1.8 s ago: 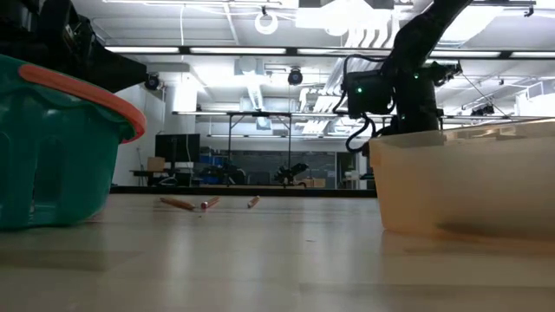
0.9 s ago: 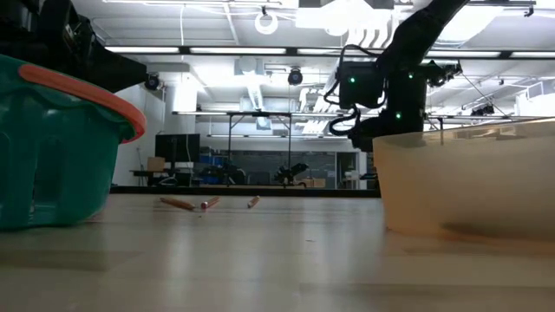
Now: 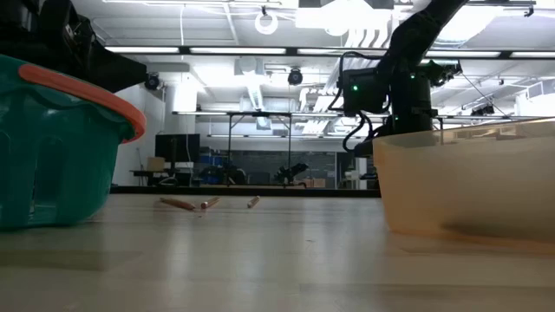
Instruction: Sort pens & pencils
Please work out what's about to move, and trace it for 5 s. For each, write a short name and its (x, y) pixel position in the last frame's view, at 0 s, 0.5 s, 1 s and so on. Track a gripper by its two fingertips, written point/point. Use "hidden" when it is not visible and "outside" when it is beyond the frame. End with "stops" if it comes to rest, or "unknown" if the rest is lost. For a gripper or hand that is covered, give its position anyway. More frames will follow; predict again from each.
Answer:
black pen: hidden hidden hidden (362, 86) (378, 62) (423, 46) (486, 83) hidden hidden hidden hidden
robot's right gripper: (406, 210)/(418, 210) (409, 214)/(410, 214) (370, 179)/(370, 179) (337, 111)/(337, 111) (347, 67)/(347, 67) (377, 43)/(378, 44) (462, 110)/(462, 110) (525, 183)/(525, 183) (530, 198)/(530, 198) outside outside

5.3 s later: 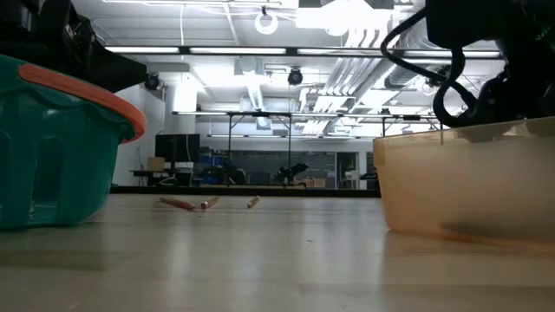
translucent orange tub: (468, 182) (461, 180) stops
robot's right gripper: outside outside outside (454, 149)/(453, 152) (343, 52)/(342, 61) (356, 34)/(353, 44) (415, 36)/(408, 46) (441, 47)/(434, 55) (448, 48)/(440, 57) stops

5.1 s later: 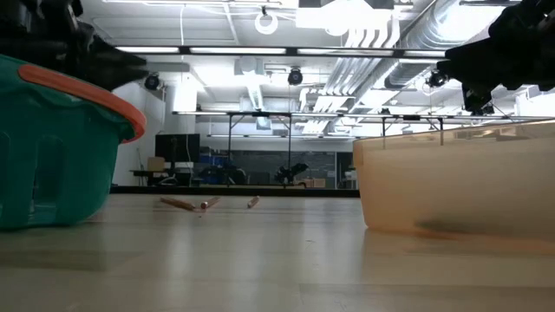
robot's left gripper: (147, 61)/(146, 53) (142, 20)/(140, 10) (158, 44)/(159, 36) (201, 42)/(202, 36) (212, 72)/(214, 68) (174, 139)/(173, 138) (185, 162)/(180, 163) (192, 178)/(185, 179) (189, 180)/(181, 180) (185, 190)/(176, 191) (188, 192)/(179, 193)

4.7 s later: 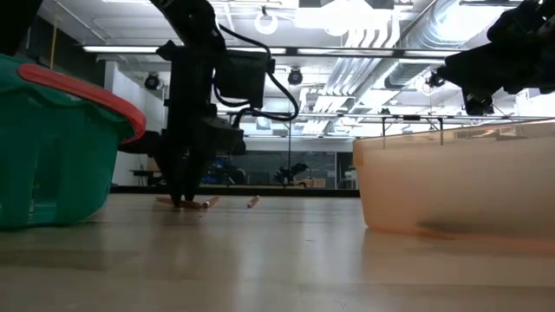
orange pencil: (179, 203) (179, 203) (179, 200) (189, 162) (166, 110) (118, 64) (81, 44) (61, 36) hidden (26, 136) (21, 211)
orange pencil: (211, 203) (211, 203) (221, 203) stops
robot's left gripper: (188, 192)/(179, 193) (187, 193)/(180, 194) (181, 195)/(180, 195) (205, 158)/(205, 158) (212, 92)/(212, 92) (156, 49)/(156, 49) (118, 32)/(118, 31) (4, 37)/(4, 36) outside outside outside

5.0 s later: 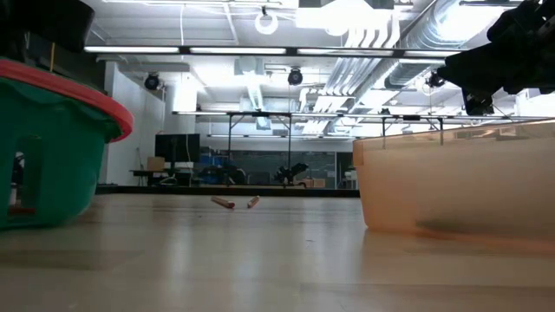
robot's left gripper: outside (75, 96)/(74, 95) (152, 105)/(151, 103) (241, 141)/(242, 140) (245, 168)/(247, 168) (266, 163)/(264, 166) (262, 165)/(257, 169) (259, 187)/(252, 189) (259, 188)/(252, 190) (251, 196)/(244, 197) (246, 199)/(244, 200)

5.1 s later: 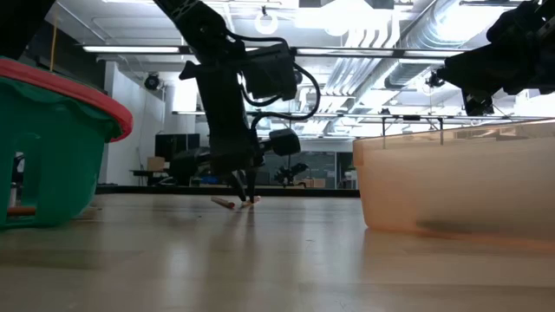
orange pencil: (251, 202) (255, 192) (258, 157) (232, 120) (186, 90) (138, 55) (88, 40) (49, 54) hidden hidden hidden
robot's left gripper: (247, 200)/(244, 200) (260, 189)/(259, 189) (273, 140)/(273, 140) (260, 104)/(260, 104) (222, 79)/(222, 79) (186, 38)/(186, 38) (129, 13)/(129, 13) (30, 39)/(30, 39) (3, 67)/(3, 67) outside outside

